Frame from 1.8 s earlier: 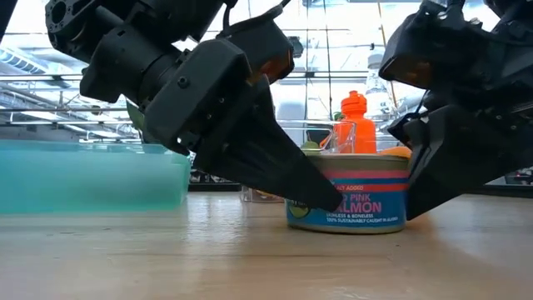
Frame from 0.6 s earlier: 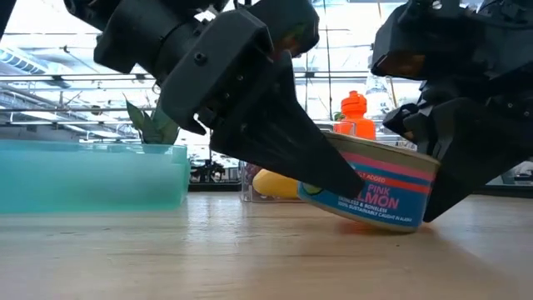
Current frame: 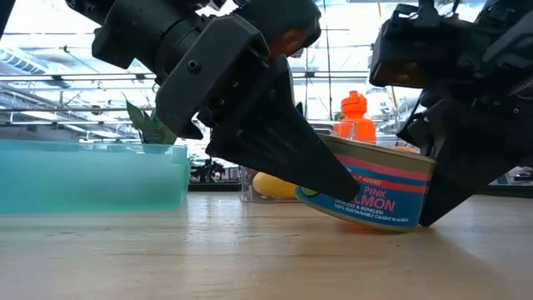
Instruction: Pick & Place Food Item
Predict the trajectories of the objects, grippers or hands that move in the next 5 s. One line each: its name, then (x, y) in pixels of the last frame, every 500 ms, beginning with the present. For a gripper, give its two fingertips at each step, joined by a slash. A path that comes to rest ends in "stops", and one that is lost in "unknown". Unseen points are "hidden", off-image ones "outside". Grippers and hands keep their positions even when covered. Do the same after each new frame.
blue pink salmon can: (366, 183) (372, 169) (379, 154) (326, 134) (297, 145) (294, 151) (283, 147) (246, 135) (205, 119) (164, 104) hidden
left gripper: (355, 195)/(335, 188) (364, 181)/(343, 177) (373, 167)/(351, 166) (313, 146)/(303, 145) (277, 162)/(277, 154) (279, 168)/(279, 159) (268, 161)/(269, 154) (227, 146)/(231, 141) (181, 128)/(189, 125) (136, 110)/(147, 110) (147, 136)/(152, 132)
right gripper: (416, 221)/(424, 225) (423, 204)/(431, 208) (431, 187)/(438, 191) (371, 166)/(377, 169) (342, 161)/(348, 164) (342, 167)/(347, 170) (326, 165)/(331, 168) (262, 131)/(267, 133) (188, 89)/(193, 92) (114, 47)/(119, 50) (84, 58)/(89, 61)

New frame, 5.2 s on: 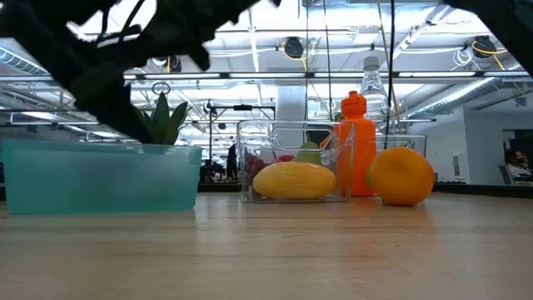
orange fruit: (401, 176) (401, 176) (401, 176) (401, 176) (401, 176) (401, 176) (404, 176) (407, 177) (412, 176) (417, 176) (422, 175)
left gripper: (147, 142)/(152, 137) (114, 123)/(120, 119) (110, 134)/(114, 130) outside (102, 0)/(110, 0) (115, 59)/(119, 55) (115, 70)/(119, 65) (111, 66)/(115, 61) stops
right gripper: (86, 67)/(91, 70) outside outside outside (431, 0)/(446, 0) (397, 54)/(404, 58) (384, 102)/(406, 109) (378, 145)/(421, 156) (377, 165)/(430, 179) (372, 154)/(428, 168) (369, 131)/(429, 142)

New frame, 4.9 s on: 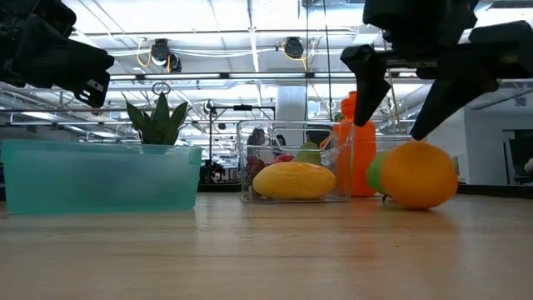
orange fruit: (419, 175) (436, 175) (417, 175) (401, 174) (370, 136) (306, 80) (262, 86) (270, 144) (278, 147) stops
left gripper: (110, 64)/(114, 59) (110, 64)/(114, 59) (110, 64)/(114, 59) (110, 64)/(114, 59) (108, 62)/(112, 57) (107, 61)/(112, 56) (105, 59)/(109, 54) (101, 59)/(105, 54) (101, 59)/(105, 54) (102, 60)/(107, 55) (105, 61)/(109, 56)
right gripper: (359, 125)/(416, 138) (408, 157)/(477, 159) (390, 169)/(455, 175) (375, 170)/(427, 175) (355, 130)/(390, 132) (301, 78)/(316, 74) (263, 87)/(262, 80) (278, 116)/(276, 112) (295, 51)/(297, 48) (329, 32)/(329, 29) (375, 44)/(368, 41)

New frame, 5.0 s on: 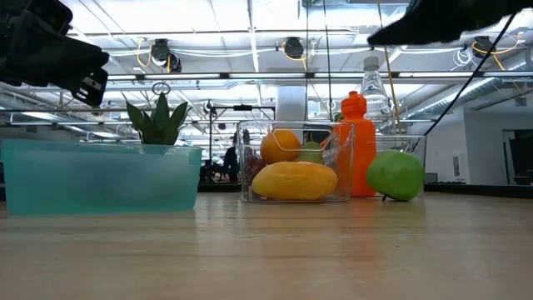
green apple: (395, 175) (395, 175) (432, 175) (498, 172) (531, 170) (527, 169) (516, 168) (505, 167) (500, 167) stops
left gripper: (105, 61)/(109, 56) (106, 61)/(110, 56) (105, 61)/(109, 56) (105, 62)/(109, 57) (105, 62)/(109, 57) (103, 62)/(107, 57) (99, 62)/(103, 57) (96, 62)/(100, 57) (93, 62)/(97, 57) (90, 60)/(94, 55) (88, 59)/(92, 54)
right gripper: (375, 44)/(368, 41) (376, 103)/(371, 104) (402, 144)/(405, 147) (444, 101)/(449, 105) (505, 82)/(508, 75) (508, 91)/(529, 74) (466, 82)/(522, 60) (425, 73)/(516, 47) (418, 93)/(518, 69) (435, 132)/(526, 115) (446, 163)/(531, 152)

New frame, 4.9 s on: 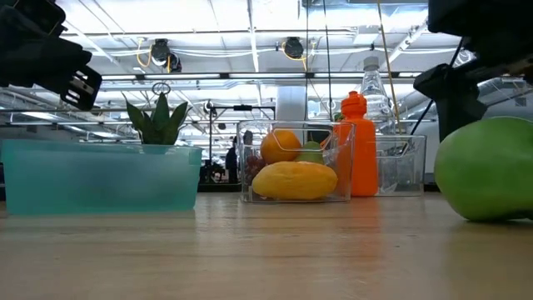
green apple: (499, 169) (491, 169) (476, 168) (453, 170) (383, 122) (301, 62) (294, 128) (267, 148) (266, 157) stops
yellow mango: (294, 180) (294, 180) (294, 180) (294, 180) (294, 180) (294, 180) (294, 180) (298, 180) (306, 181) stops
left gripper: (88, 59)/(92, 54) (86, 58)/(90, 52) (87, 58)/(91, 52) (86, 59)/(90, 54) (85, 59)/(90, 54) (85, 58)/(89, 53) (85, 58)/(89, 53) (84, 64)/(88, 59) (116, 48)/(120, 43) (102, 13)/(106, 8) (110, 43)/(114, 38)
right gripper: (448, 163)/(531, 152) (440, 164)/(531, 153) (426, 160)/(518, 144) (415, 162)/(487, 151) (363, 119)/(402, 109) (301, 65)/(304, 53) (291, 122)/(296, 117) (293, 52)/(302, 62) (362, 0)/(366, 0) (402, 8)/(406, 14) (413, 32)/(416, 37)

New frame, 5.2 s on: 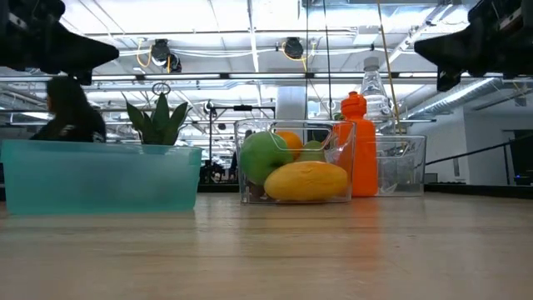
left gripper: (115, 57)/(119, 51) (115, 73)/(119, 67) (111, 71)/(115, 66) stops
right gripper: (413, 46)/(416, 51) (411, 58)/(414, 63) (411, 58)/(414, 64) (413, 37)/(416, 44) stops

